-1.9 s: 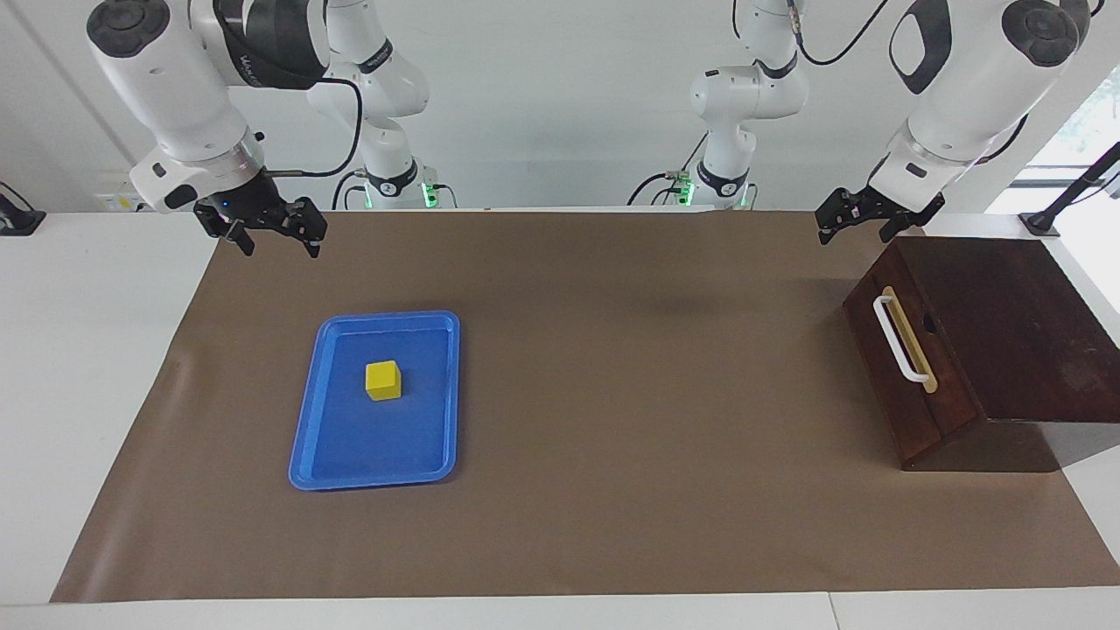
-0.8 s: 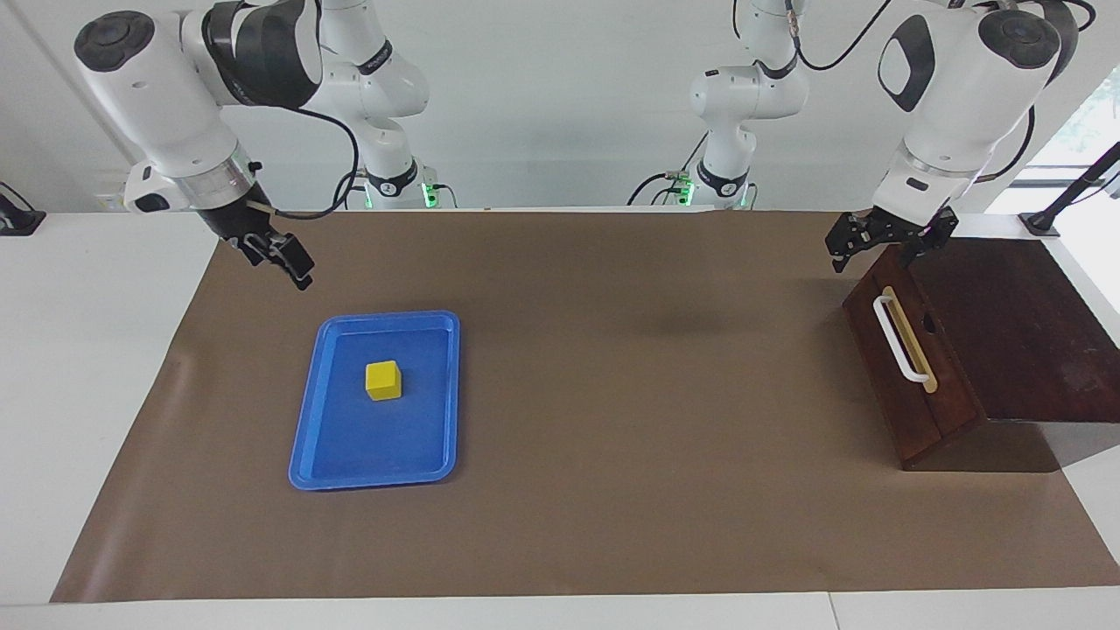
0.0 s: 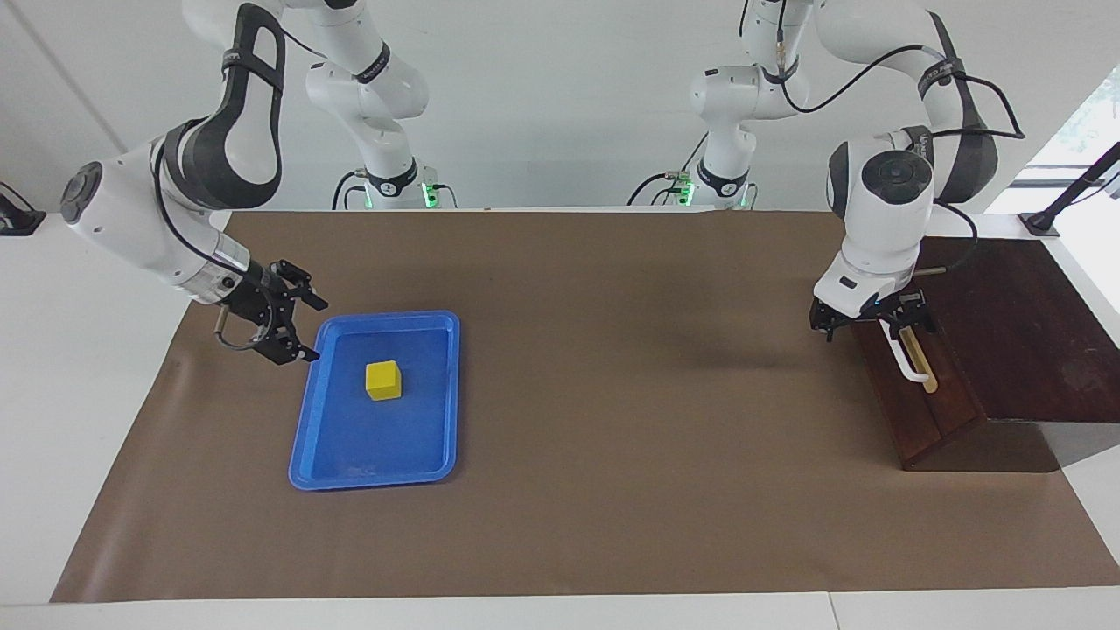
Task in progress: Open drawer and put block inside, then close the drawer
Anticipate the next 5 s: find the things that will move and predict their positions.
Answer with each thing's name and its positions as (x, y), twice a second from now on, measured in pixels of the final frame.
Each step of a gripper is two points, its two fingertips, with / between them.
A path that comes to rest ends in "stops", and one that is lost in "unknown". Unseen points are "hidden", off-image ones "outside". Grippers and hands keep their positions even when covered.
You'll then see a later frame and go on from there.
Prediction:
yellow block: (383, 380) (383, 380) (383, 380) (383, 380) (383, 380) (383, 381) (387, 377) (428, 369) (506, 358) (574, 347) (607, 345)
wooden drawer with white handle: (968, 347) (967, 347) (961, 347) (897, 347) (881, 348) (871, 348) stops
robot's left gripper: (833, 339)/(893, 336) (853, 349)/(912, 345) (829, 356)/(886, 352) (745, 359)/(798, 352) (722, 354)/(773, 347) (729, 352)/(780, 343) (742, 348)/(794, 339) (740, 333)/(788, 313) (696, 332)/(718, 293) (674, 341)/(672, 295) (643, 343)/(636, 298)
robot's right gripper: (324, 310)/(316, 357) (345, 320)/(335, 364) (355, 353)/(348, 396) (362, 366)/(356, 408) (378, 372)/(375, 412) (381, 381)/(380, 405) (383, 377)/(384, 401) (416, 367)/(420, 394) (500, 355)/(505, 383) (582, 332)/(585, 362) (600, 338)/(600, 367)

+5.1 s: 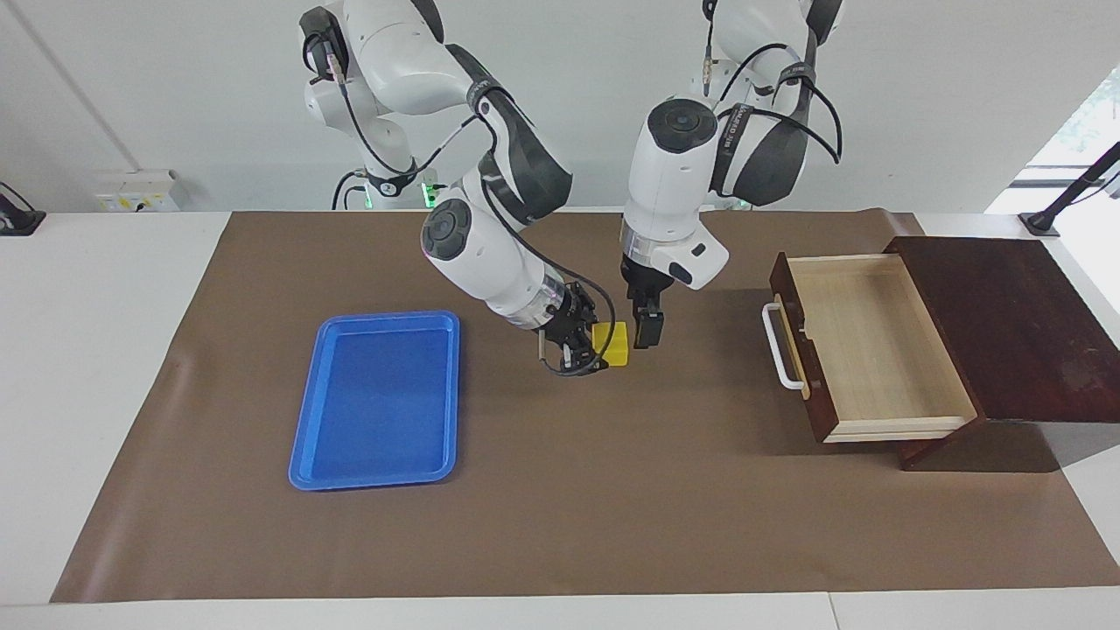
yellow block: (609, 345) (611, 348) (611, 348) (611, 348) (611, 348) (621, 348) (762, 311) (841, 304) (868, 318) (865, 322) (858, 330)
robot's left gripper: (641, 347)/(634, 301) (628, 363)/(620, 317) (627, 373)/(620, 328) (624, 368)/(620, 339) (625, 368)/(621, 341) (635, 367)/(630, 339) (770, 335)/(759, 305) (890, 324)/(879, 294) (889, 336)/(879, 309) stops
robot's right gripper: (602, 337)/(603, 366) (604, 343)/(605, 372) (603, 343)/(605, 372) (602, 344)/(604, 372) (603, 344)/(605, 373) (577, 339)/(577, 389) (443, 337)/(454, 384) (317, 313)/(360, 337) (258, 278)/(320, 282) (259, 253)/(321, 254) (250, 260)/(314, 258)

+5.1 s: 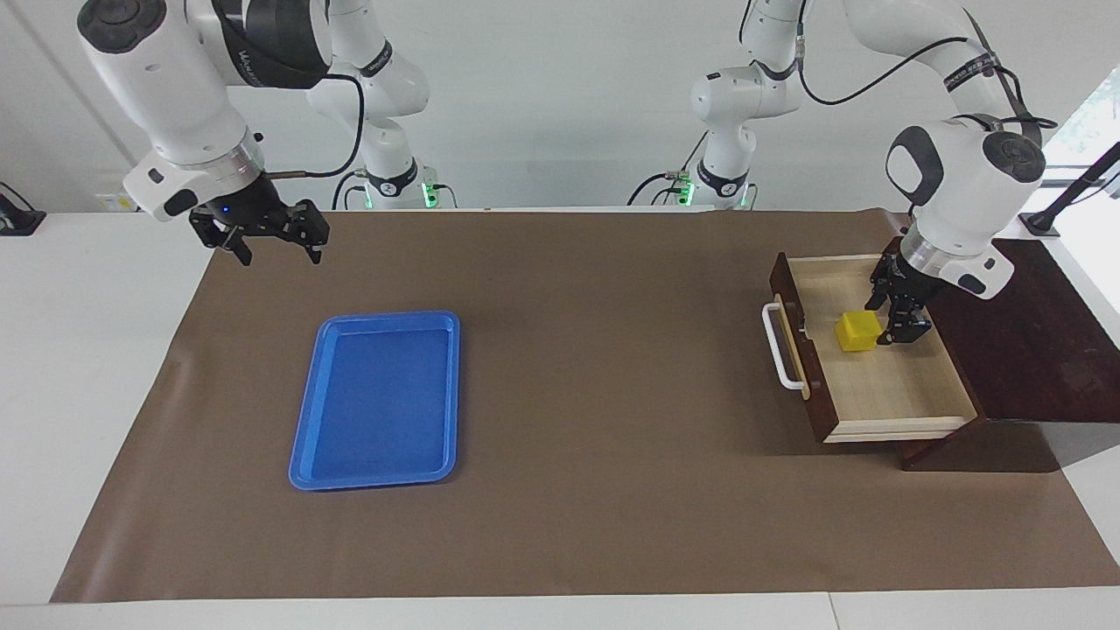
yellow block: (857, 331) (857, 331) (857, 331) (859, 331) (880, 330) (913, 329) (913, 329) (917, 329) hidden hidden hidden
wooden drawer with white handle: (871, 348) (871, 348) (871, 348) (874, 348) (894, 348) (924, 347) (924, 347) (931, 347) (955, 347) (968, 347) (968, 347)
robot's left gripper: (886, 342)/(874, 310) (871, 341)/(852, 297) (772, 363)/(757, 318) (793, 364)/(779, 319) (824, 363)/(809, 318) (912, 356)/(895, 310) (918, 353)/(896, 305) (860, 371)/(846, 325) (915, 363)/(898, 318) (933, 359)/(917, 314) (887, 283)/(910, 244)

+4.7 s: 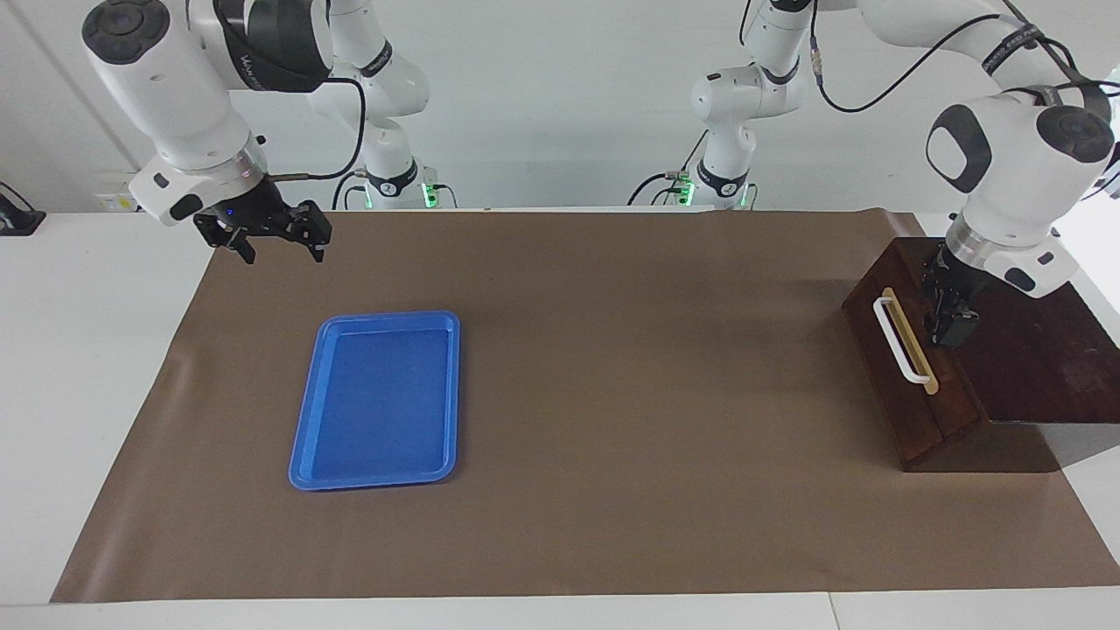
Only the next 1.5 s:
robot's left gripper: (933, 344)/(925, 298) (862, 253)/(899, 223) (832, 238)/(883, 225) (823, 234)/(876, 224)

